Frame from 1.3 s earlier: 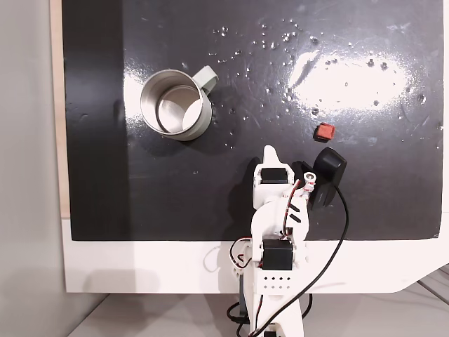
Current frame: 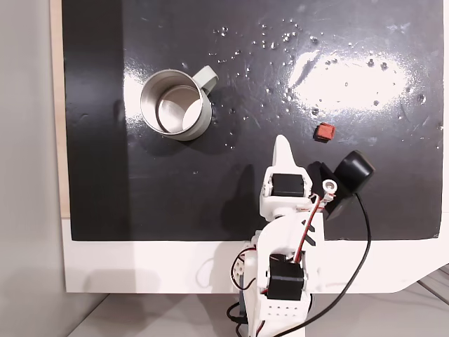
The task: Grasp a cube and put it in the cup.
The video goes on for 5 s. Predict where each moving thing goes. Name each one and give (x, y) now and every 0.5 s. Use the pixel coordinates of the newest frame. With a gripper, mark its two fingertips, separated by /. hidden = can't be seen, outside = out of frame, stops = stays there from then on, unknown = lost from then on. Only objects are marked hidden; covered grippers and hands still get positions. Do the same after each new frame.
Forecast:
gripper: (284, 137)/(284, 137) (321, 130)/(321, 130) (330, 130)/(330, 130) (323, 140)/(323, 140) (323, 143)/(330, 115) (321, 152)/(328, 118) (322, 152)/(328, 120) (323, 153)/(329, 123) (322, 152)/(326, 125) (322, 151)/(324, 142) (324, 149)/(326, 140)

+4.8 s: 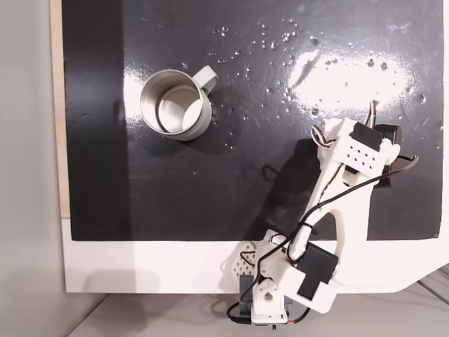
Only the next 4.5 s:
small red cube: hidden hidden (319, 143) (314, 128) hidden hidden hidden hidden hidden hidden
gripper: (323, 152)/(324, 143) (321, 146)/(322, 135) (320, 149)/(321, 138) (309, 130)/(310, 118) (263, 105)/(263, 92) (221, 83)/(220, 71) (176, 98)/(171, 88) (155, 115)/(149, 106) (157, 116)/(139, 88) (161, 114)/(143, 83)

